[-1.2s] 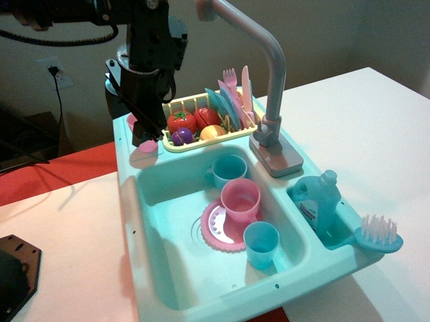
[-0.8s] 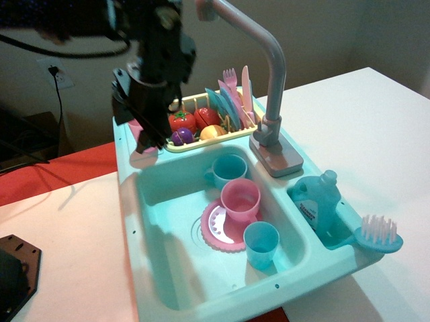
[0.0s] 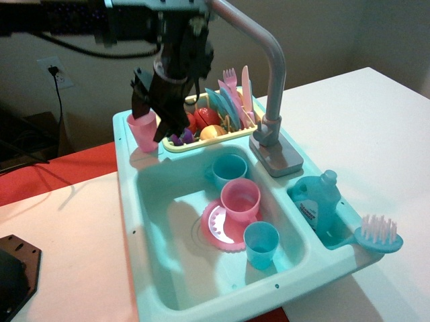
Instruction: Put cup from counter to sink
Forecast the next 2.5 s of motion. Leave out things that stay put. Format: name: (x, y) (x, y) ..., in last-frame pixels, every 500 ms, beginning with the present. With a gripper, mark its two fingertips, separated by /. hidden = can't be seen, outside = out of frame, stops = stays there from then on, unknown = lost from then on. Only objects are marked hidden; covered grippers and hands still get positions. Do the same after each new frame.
pink plastic cup: (143, 130) (142, 134) (149, 139) (173, 144) (190, 175) (192, 184)
black robot gripper: (156, 141)/(136, 118) (149, 148)/(138, 129) (153, 159)/(146, 140) (178, 169)/(169, 147) (195, 198)/(188, 180) (198, 201)/(190, 188)

